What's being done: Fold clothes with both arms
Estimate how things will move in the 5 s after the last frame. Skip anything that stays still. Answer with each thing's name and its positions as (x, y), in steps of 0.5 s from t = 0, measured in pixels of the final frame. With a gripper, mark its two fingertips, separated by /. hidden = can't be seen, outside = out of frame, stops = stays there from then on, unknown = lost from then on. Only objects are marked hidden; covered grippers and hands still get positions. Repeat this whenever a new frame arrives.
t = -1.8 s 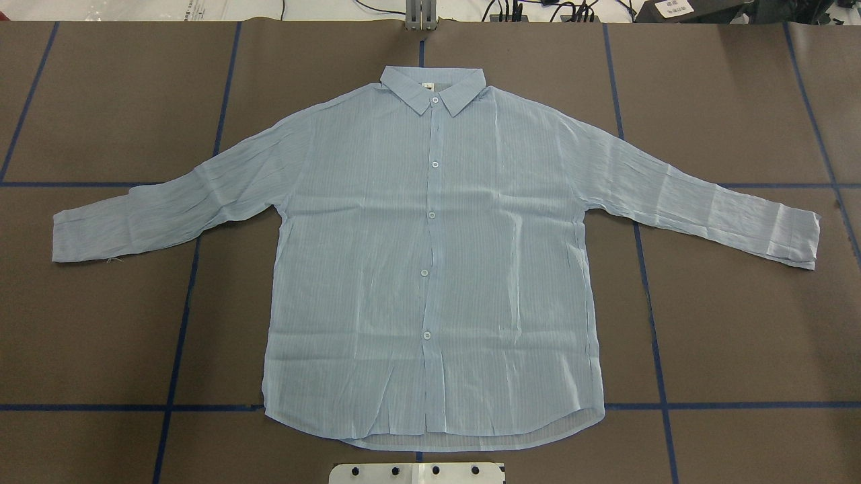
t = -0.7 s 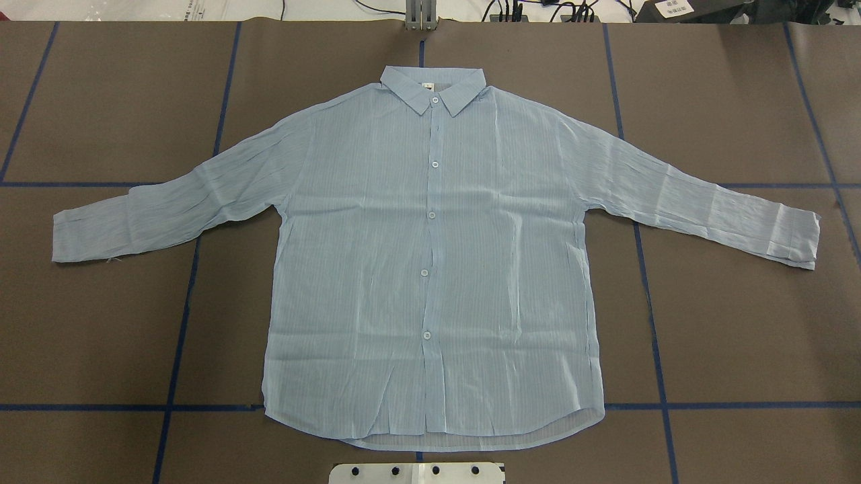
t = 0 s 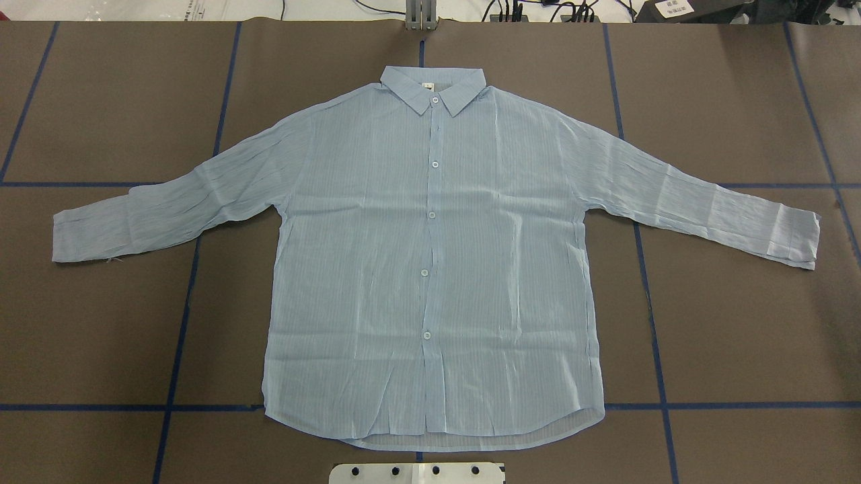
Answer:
light blue button-up shirt: (432, 255) (432, 255) (432, 255) (432, 255) (432, 255) (432, 255) (432, 255) (430, 255) (422, 254) (406, 257) (401, 261)
robot's right gripper: outside (823, 174)/outside (794, 214)/(828, 221) (790, 237)/(818, 241) (790, 243)/(814, 247) (789, 242)/(807, 244) (794, 237)/(795, 237) (790, 212)/(791, 212) (713, 129)/(713, 129) (531, 101)/(532, 101) (407, 135)/(408, 135)

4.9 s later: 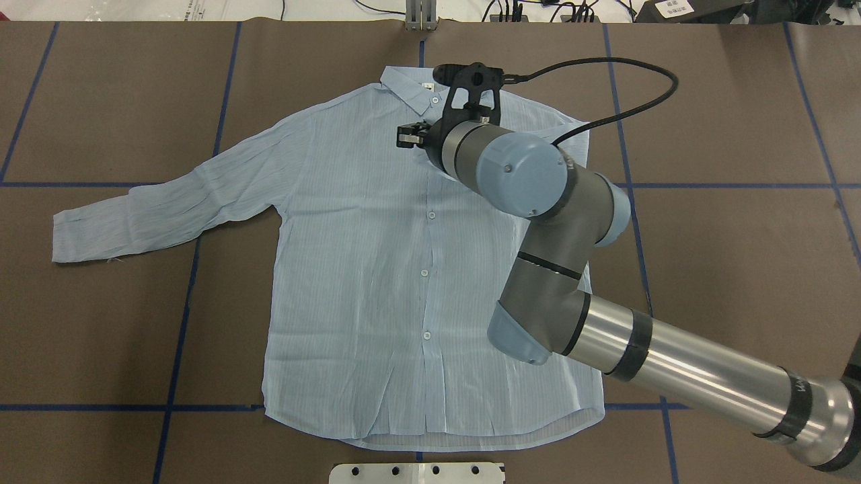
robot's left gripper: outside outside outside outside outside outside (1, 229)/(33, 229) (40, 238)/(70, 239) (53, 248)/(82, 249) stops
robot's right gripper: (417, 130)/(418, 130) (371, 178)/(374, 178) (343, 176)/(385, 175) (420, 93)/(471, 100) (601, 56)/(652, 53) (748, 76)/(799, 70) (780, 98)/(832, 92) (785, 103)/(837, 98) stops

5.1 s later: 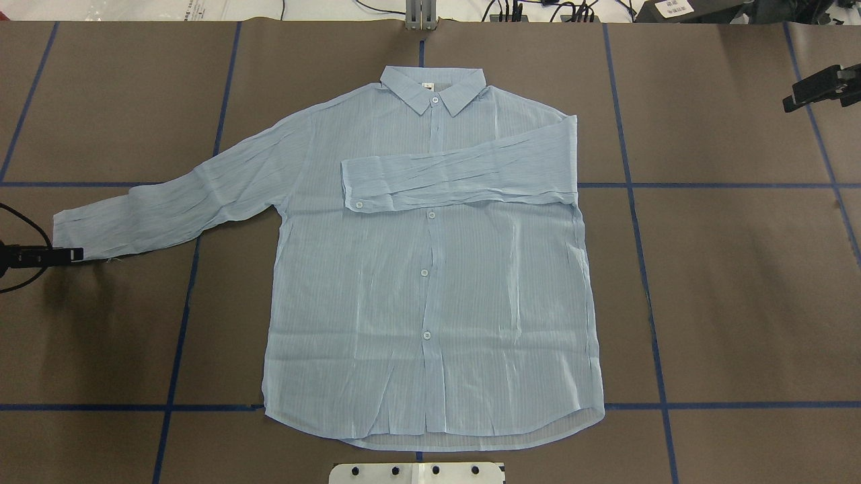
light blue button-up shirt: (400, 262) (400, 262) (400, 262) (402, 262) (409, 262) (420, 262) (430, 265) stops
robot's left gripper: (54, 252)/(83, 254) (52, 253)/(80, 255) (57, 253)/(74, 254) (72, 251)/(73, 251) (104, 206)/(104, 206) (209, 122)/(210, 122) (372, 95)/(373, 94) (449, 167)/(450, 167) (482, 217)/(498, 215) (437, 223)/(486, 226) (360, 218)/(409, 231)
robot's right gripper: (787, 106)/(839, 101) (787, 106)/(838, 101) (787, 106)/(839, 101) (787, 106)/(839, 101) (787, 107)/(839, 102) (788, 107)/(841, 102) (788, 107)/(840, 102) (789, 108)/(841, 103) (788, 108)/(841, 104) (754, 113)/(807, 114) (666, 172)/(720, 180)

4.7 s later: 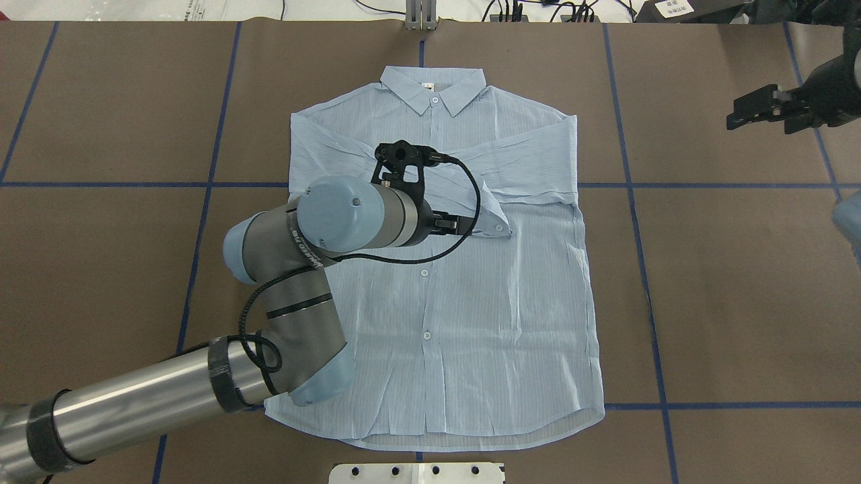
robot's left gripper: (413, 218)/(461, 225) (328, 226)/(376, 240) (250, 274)/(299, 284) (236, 366)/(286, 369) (251, 410)/(282, 410) (260, 413)/(285, 413) (268, 412)/(290, 412) (272, 408)/(286, 407) (281, 404)/(281, 404) (286, 401)/(286, 401) (286, 396)/(287, 396)
robot's right gripper: (726, 127)/(780, 130) (643, 193)/(698, 202) (605, 269)/(660, 280) (601, 329)/(657, 339) (596, 342)/(651, 353) (594, 345)/(650, 355) (593, 346)/(649, 356) (593, 347)/(648, 356) (589, 357)/(644, 368) (581, 386)/(632, 398) (589, 396)/(623, 404)

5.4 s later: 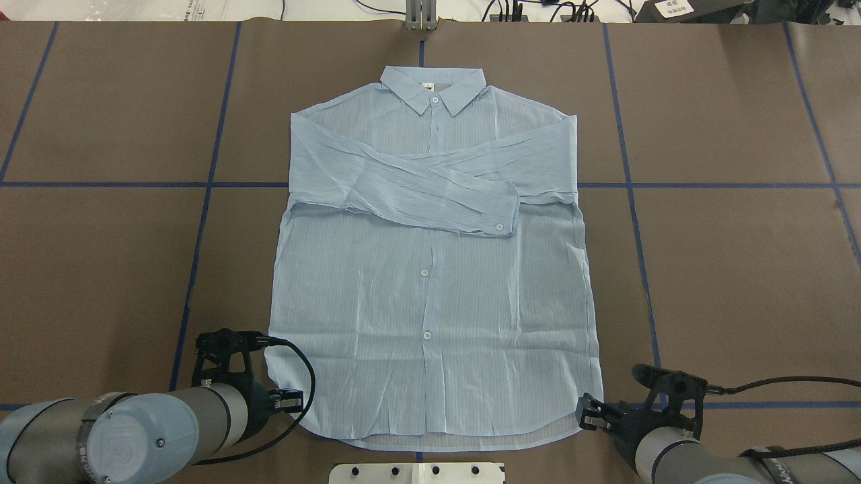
light blue button-up shirt: (435, 268) (435, 268) (435, 268) (435, 268) (435, 268) (432, 302) (432, 316) (432, 295) (429, 256) (426, 227) (426, 227)
robot's left gripper: (286, 393)/(286, 393) (286, 393)/(286, 393) (286, 393)/(286, 393) (286, 392)/(286, 392) (288, 393)/(288, 393) (271, 416)/(272, 416) (228, 398)/(229, 398) (259, 279)/(260, 279) (268, 185)/(268, 185) (293, 158)/(294, 158) (299, 155)/(299, 155)
robot's right gripper: (585, 398)/(618, 405) (580, 393)/(606, 399) (588, 399)/(599, 401) (587, 405)/(603, 408) (596, 407)/(597, 407) (619, 431)/(619, 431) (654, 421)/(654, 421) (611, 300)/(612, 300) (601, 175)/(601, 175) (567, 144)/(567, 144) (568, 141)/(568, 141)

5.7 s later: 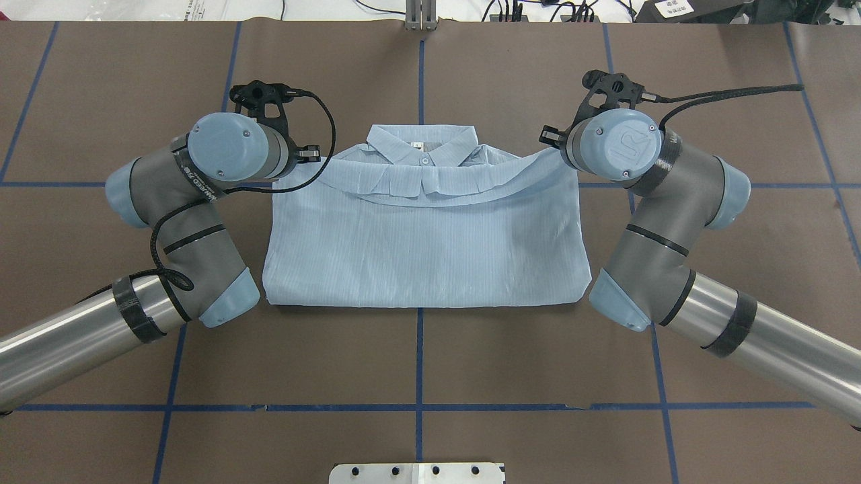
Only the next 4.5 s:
light blue button-up shirt: (426, 226) (426, 226) (426, 226) (426, 226) (426, 226) (426, 226) (423, 225) (376, 218) (349, 199) (332, 180)
robot's left gripper: (295, 158)/(295, 158) (287, 155)/(305, 156) (265, 184)/(311, 191) (260, 262)/(307, 268) (259, 286)/(306, 291) (278, 295)/(299, 297) (274, 288)/(274, 288) (204, 199)/(204, 199) (221, 111)/(221, 111) (215, 55)/(217, 56)
robot's right gripper: (569, 148)/(570, 148) (564, 151)/(576, 155) (553, 141)/(600, 151) (553, 141)/(602, 151) (552, 141)/(601, 151) (552, 141)/(601, 151) (552, 141)/(601, 151) (542, 141)/(591, 151) (517, 148)/(566, 159) (500, 153)/(549, 166)

